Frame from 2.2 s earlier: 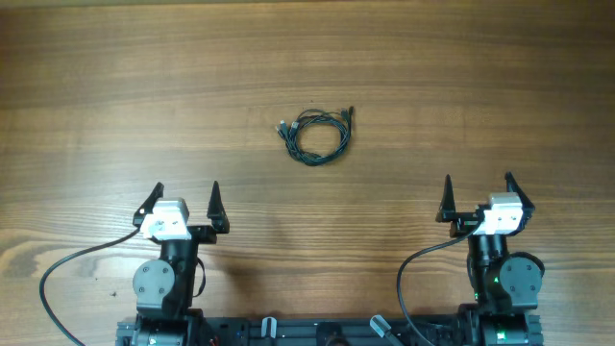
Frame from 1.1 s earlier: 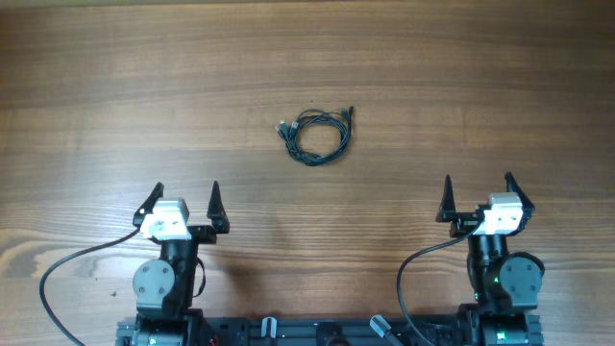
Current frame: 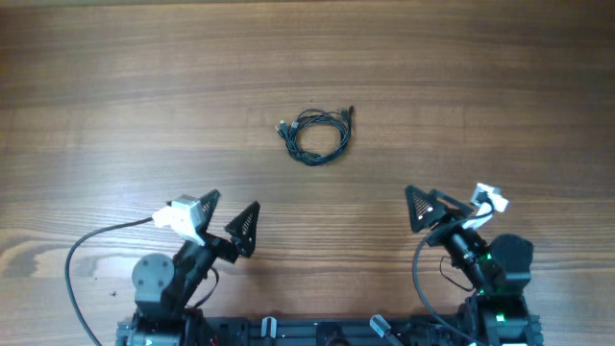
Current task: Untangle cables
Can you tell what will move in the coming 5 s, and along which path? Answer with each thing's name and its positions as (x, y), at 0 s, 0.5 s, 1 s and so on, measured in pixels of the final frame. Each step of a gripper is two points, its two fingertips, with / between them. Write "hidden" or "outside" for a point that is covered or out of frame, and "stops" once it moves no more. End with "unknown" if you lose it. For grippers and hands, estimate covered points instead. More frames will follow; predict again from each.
black cable bundle: (316, 136) (316, 136) (316, 136) (316, 136) (316, 136) (316, 136) (316, 138) (312, 118) (307, 90) (301, 93) (290, 100)
thin black cable: (316, 135) (316, 135) (316, 135) (316, 135) (316, 135) (316, 135) (316, 136) (312, 117) (307, 90) (302, 93) (292, 100)
robot's left gripper: (218, 193)/(255, 203) (211, 157)/(252, 152) (216, 151)/(259, 139) (210, 144)/(255, 133) (207, 143)/(251, 132) (206, 143)/(251, 132) (206, 143)/(251, 132) (206, 145)/(251, 134) (224, 145)/(265, 134) (249, 108)/(283, 105) (258, 106)/(293, 106)
robot's right gripper: (408, 188)/(431, 192) (402, 165)/(433, 169) (351, 172)/(393, 165) (295, 166)/(328, 144) (290, 139)/(318, 113) (294, 152)/(317, 133) (299, 156)/(311, 147) (305, 161)/(305, 161) (306, 104)/(307, 104) (295, 107)/(295, 107) (288, 115)/(288, 114)

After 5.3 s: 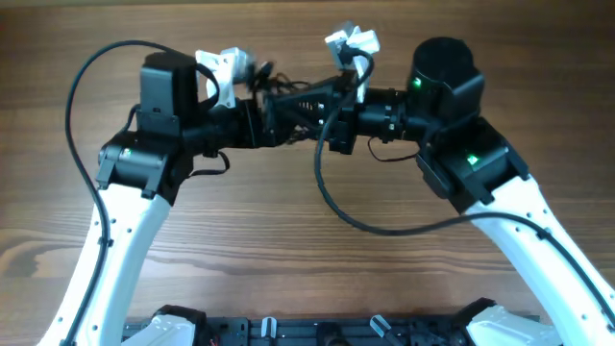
black cable bundle: (283, 104) (290, 116) (286, 127) (238, 137) (228, 143) (228, 142) (234, 137) (307, 106) (296, 138) (291, 154) (291, 154)
thin black cable: (286, 104) (294, 116) (291, 128) (241, 136) (230, 141) (230, 140) (236, 135) (301, 135) (286, 159) (280, 171) (280, 171)
robot's left gripper: (263, 114)/(302, 113) (258, 135)/(299, 133) (268, 121)/(307, 125) (208, 152)/(253, 131) (175, 172)/(219, 142) (191, 175)/(234, 145) (194, 178)/(236, 147) (256, 178)/(297, 168) (248, 173)/(291, 167) (223, 160)/(270, 148) (197, 160)/(243, 138)
robot's right gripper: (280, 103)/(281, 103) (358, 86)/(379, 83) (340, 142)/(372, 122) (307, 142)/(336, 119) (279, 163)/(300, 137) (252, 160)/(268, 135) (257, 145)/(258, 144) (318, 109)/(318, 109) (325, 124)/(343, 120) (323, 130)/(332, 125) (303, 134)/(310, 129)

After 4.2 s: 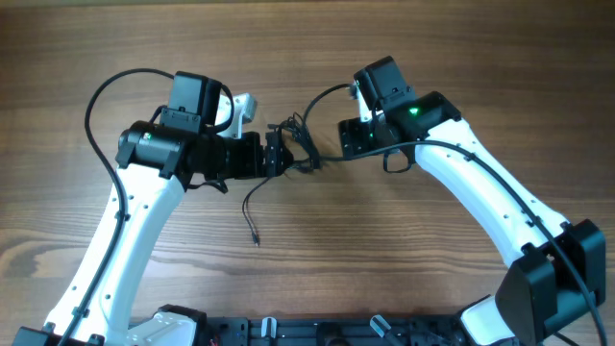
black cable bundle: (291, 154) (291, 154) (291, 155) (291, 158) (291, 160) (309, 169) (330, 179) (351, 189) (344, 158) (332, 120) (329, 174)
thin black cable: (280, 171) (280, 171) (283, 166) (291, 156) (299, 146) (316, 162) (335, 183) (354, 204) (339, 168) (320, 123) (316, 152)
robot's left gripper: (248, 166)/(291, 160) (201, 159)/(248, 139) (197, 160)/(243, 138) (196, 164)/(243, 142) (196, 163)/(243, 140) (198, 160)/(244, 137) stops
robot's right gripper: (343, 143)/(376, 136) (310, 131)/(318, 125) (299, 130)/(303, 127) (287, 148)/(289, 146) (307, 111)/(308, 111) (375, 92)/(402, 85) (354, 143)/(401, 138) (349, 164)/(381, 155) (358, 149)/(359, 149) (347, 43)/(348, 43) (345, 128)/(392, 111)

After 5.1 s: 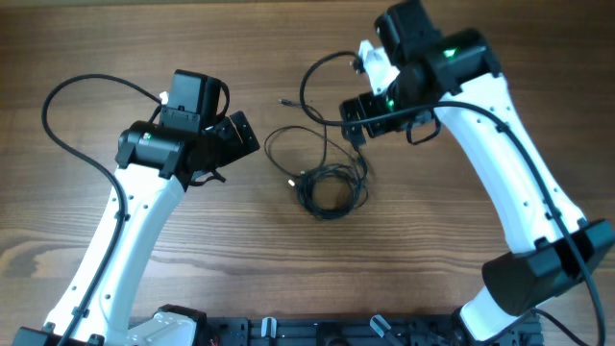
black cable bundle: (329, 187) (329, 187) (329, 187) (329, 187) (324, 168) (318, 143) (312, 118) (306, 92) (307, 92) (307, 95) (380, 132)
thin black cable: (316, 161) (316, 161) (316, 161) (314, 162) (311, 148) (309, 130) (306, 112) (298, 88) (299, 89) (303, 93) (365, 117)
robot's left gripper: (202, 160)/(248, 137) (201, 151)/(248, 131) (201, 150)/(248, 131) (201, 150)/(248, 131) (202, 157)/(249, 138) (245, 141)/(286, 123) (270, 139)/(312, 124) (248, 162)/(294, 149) (278, 155)/(319, 143) (294, 129)/(295, 129) (243, 161)/(243, 161)
robot's right gripper: (346, 137)/(392, 121) (339, 174)/(364, 143) (334, 176)/(352, 142) (338, 184)/(351, 160) (335, 129)/(335, 129) (351, 98)/(351, 97) (333, 91)/(334, 91) (331, 63)/(331, 63) (330, 63)/(330, 62) (332, 67)/(332, 67) (462, 77)/(463, 77)

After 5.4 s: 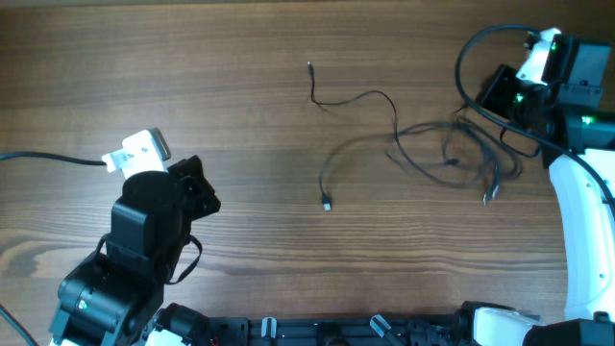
black cable bundle: (437, 161) (442, 166) (442, 166) (442, 167) (434, 168) (405, 163) (373, 142) (347, 131) (343, 157) (346, 157) (339, 152)
thin black cable: (415, 136) (419, 139) (419, 139) (419, 140) (414, 141) (392, 136) (372, 119) (358, 112) (368, 136) (371, 140) (367, 131)
robot's left gripper: (189, 162)/(196, 159) (205, 166)/(254, 149) (214, 166)/(262, 149) (218, 167)/(266, 151) (220, 167)/(268, 151) (222, 168)/(269, 152) (258, 149)/(302, 137) (282, 133)/(323, 128) (321, 113)/(347, 128) (335, 113)/(364, 132) (337, 116)/(356, 117)
robot's right gripper: (481, 83)/(482, 83) (477, 122)/(481, 123) (445, 151)/(476, 150) (463, 144)/(485, 142) (451, 159)/(463, 159) (411, 132)/(411, 132) (357, 88)/(357, 87) (398, 74)/(398, 73) (388, 91)/(388, 91) (387, 99)/(388, 98) (385, 94)/(385, 94)

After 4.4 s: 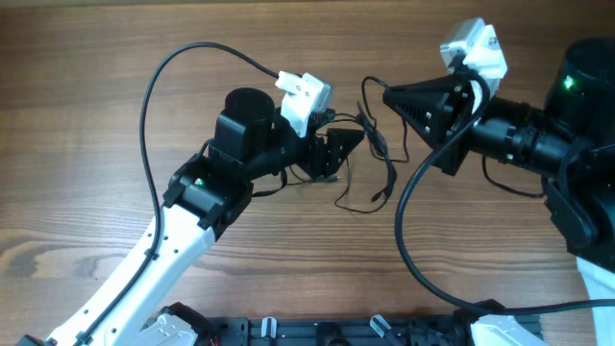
black cable bundle: (348, 159) (341, 153) (333, 148) (317, 156) (309, 163) (315, 156) (315, 155) (315, 153) (327, 136) (370, 223) (370, 224)
thin black cable: (372, 142) (368, 132) (364, 123) (363, 139) (338, 154) (346, 133) (346, 132) (344, 130) (363, 86) (408, 144) hidden
robot's left gripper: (335, 114)/(363, 135) (337, 113)/(357, 116) (345, 119)/(348, 119) (318, 137)/(318, 137) (282, 105)/(294, 104) (255, 129)/(276, 122) (250, 133)/(273, 126) (246, 139)/(276, 130) (241, 145)/(282, 132) (266, 156)/(307, 147) (265, 160)/(307, 151)
robot's right gripper: (387, 96)/(388, 95) (384, 100)/(385, 99) (389, 77)/(389, 77) (532, 52)/(532, 52) (403, 107)/(459, 82) (355, 128)/(393, 108) (342, 119)/(380, 138) (358, 118)/(358, 118) (412, 13)/(412, 13) outside outside

